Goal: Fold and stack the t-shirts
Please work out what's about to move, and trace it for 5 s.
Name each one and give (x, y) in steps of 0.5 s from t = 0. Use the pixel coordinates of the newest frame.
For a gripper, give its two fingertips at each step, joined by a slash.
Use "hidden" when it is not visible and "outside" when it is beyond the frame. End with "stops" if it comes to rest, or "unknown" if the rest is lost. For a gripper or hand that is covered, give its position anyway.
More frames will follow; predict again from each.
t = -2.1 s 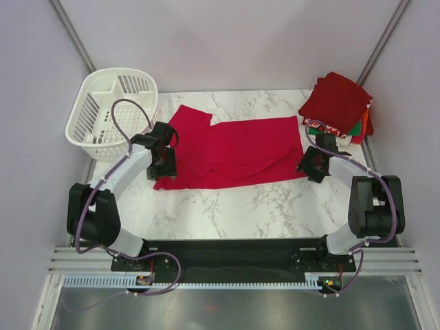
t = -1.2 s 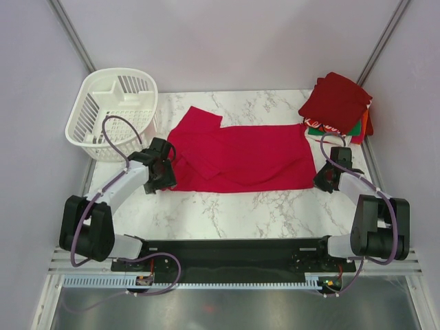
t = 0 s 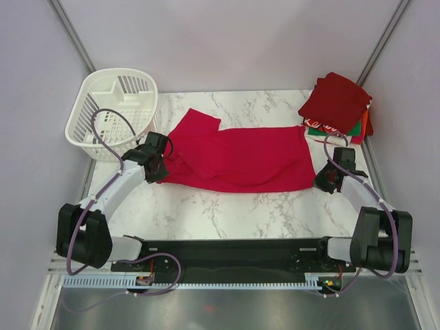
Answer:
crimson t-shirt: (237, 157) (234, 170) stops
robot's left gripper: (159, 178)/(159, 178) (147, 197)/(165, 190) (162, 181)/(173, 177) (196, 190)/(208, 186) (203, 193)/(208, 191) (204, 192)/(209, 190) (204, 186)/(206, 186) (208, 178)/(208, 178) (205, 148)/(220, 146) (178, 174)/(190, 172) (185, 190)/(194, 188)
robot's right gripper: (314, 184)/(314, 184) (311, 185)/(326, 200) (306, 168)/(322, 183) (302, 169)/(318, 183) (302, 171)/(318, 184) (302, 171)/(318, 184) (301, 171)/(317, 184) (301, 172)/(317, 185) (299, 173)/(316, 186) (297, 178)/(308, 187) (299, 179)/(301, 181)

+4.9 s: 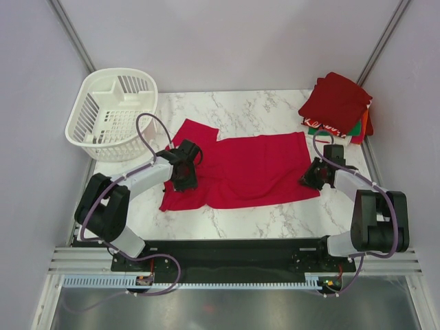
crimson t-shirt: (234, 170) (234, 169) (234, 168) (236, 178) stops
robot's left gripper: (184, 190)/(193, 188) (186, 187)/(195, 185) (174, 186)/(181, 183) (170, 200)/(184, 194) (177, 135)/(193, 131) (186, 123)/(203, 120) (190, 129)/(205, 126) (189, 126)/(205, 125) (192, 127)/(203, 128) (196, 130)/(196, 130) (186, 135)/(186, 135)
robot's right gripper: (298, 181)/(301, 183) (299, 169)/(300, 170) (304, 173)/(306, 175) (303, 178)/(313, 188) (293, 150)/(306, 159) (291, 156)/(305, 165) (289, 159)/(303, 167) (289, 160)/(303, 168) (288, 161)/(302, 170) (291, 157)/(306, 166) (306, 145)/(319, 152)

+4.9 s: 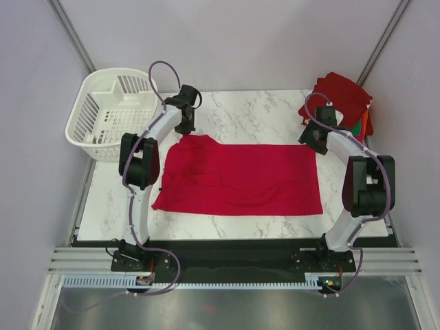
crimson t-shirt: (237, 179) (237, 179) (237, 179) (237, 179) (239, 180) (239, 190) (238, 193) (238, 193) (237, 191) (231, 177) (227, 170)
robot's left gripper: (185, 134)/(185, 134) (187, 136)/(187, 136) (187, 137)/(187, 137) (187, 133)/(187, 133) (185, 142)/(185, 142) (176, 165)/(176, 165) (170, 187)/(170, 187) (163, 193)/(180, 193) (177, 194)/(189, 195) (201, 147)/(211, 147) (231, 108)/(249, 113)
robot's right gripper: (304, 143)/(317, 150) (309, 143)/(319, 149) (311, 145)/(311, 145) (314, 142)/(314, 142) (320, 145)/(320, 145) (323, 163)/(323, 163) (325, 180)/(325, 180) (311, 172)/(328, 187) (288, 179)/(298, 185) (253, 199)/(264, 203) (213, 193)/(230, 193)

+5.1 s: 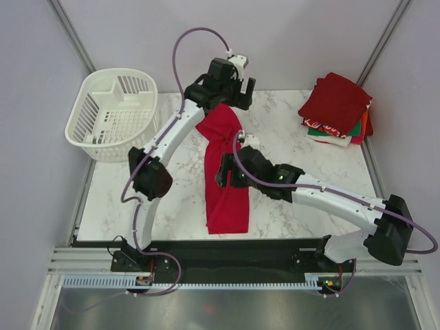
crimson t-shirt: (225, 168) (225, 168) (227, 161) (228, 155) (229, 153) (229, 153) (229, 153) (229, 155) (231, 157) stops
robot's left gripper: (229, 94)/(249, 101) (174, 140)/(197, 143) (173, 176)/(193, 177) (177, 182)/(196, 182) (183, 189)/(201, 188) (190, 204)/(207, 202) (190, 208)/(207, 205) (191, 210)/(207, 207) (198, 217)/(213, 215) (211, 215)/(211, 215) (212, 215)/(212, 215)
robot's right gripper: (217, 177)/(234, 177) (218, 108)/(222, 109) (219, 115)/(222, 116) (231, 98)/(240, 104) (232, 84)/(247, 91) (247, 193)/(259, 195) (237, 205)/(249, 206) (240, 214)/(240, 214) (245, 216)/(245, 216) stops

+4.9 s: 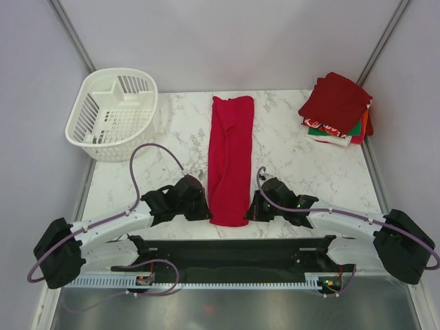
crimson t-shirt: (231, 160) (230, 152) (230, 144) stops
robot's left gripper: (212, 216)/(212, 216) (213, 200)/(213, 200) (212, 165)/(212, 165) (211, 146)/(211, 146) (207, 139)/(218, 138) (200, 136)/(211, 135) (180, 175)/(190, 176) (176, 188)/(185, 188) (192, 179)/(209, 178) (202, 175)/(217, 173) (200, 172)/(214, 170)
robot's right gripper: (245, 218)/(245, 218) (245, 190)/(245, 190) (249, 161)/(249, 161) (245, 150)/(245, 150) (243, 138)/(261, 142) (245, 143)/(250, 144) (223, 154)/(226, 154) (223, 116)/(232, 116) (241, 166)/(258, 166) (239, 178)/(254, 180) (237, 177)/(252, 178)

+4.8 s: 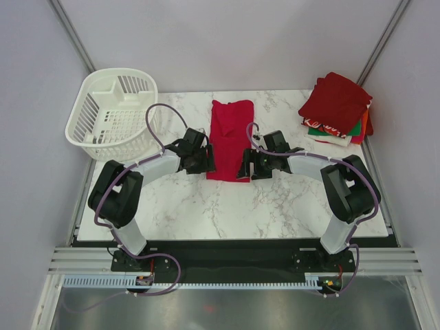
crimson t-shirt: (230, 142) (230, 142) (230, 142) (228, 154) (227, 159) (226, 157) (227, 155) stops
robot's left gripper: (201, 171)/(215, 170) (204, 172)/(214, 171) (212, 173)/(215, 172) (215, 190)/(215, 190) (211, 199)/(211, 199) (206, 164)/(206, 164) (214, 148)/(214, 148) (197, 128)/(213, 118) (207, 126)/(224, 122) (212, 137)/(227, 136) (219, 131)/(224, 131)
robot's right gripper: (237, 177)/(252, 178) (240, 179)/(249, 180) (243, 180)/(246, 181) (250, 190)/(250, 190) (248, 192)/(248, 192) (245, 161)/(245, 161) (247, 146)/(247, 146) (248, 114)/(263, 120) (244, 132)/(258, 136) (263, 152)/(278, 155) (267, 171)/(283, 173)

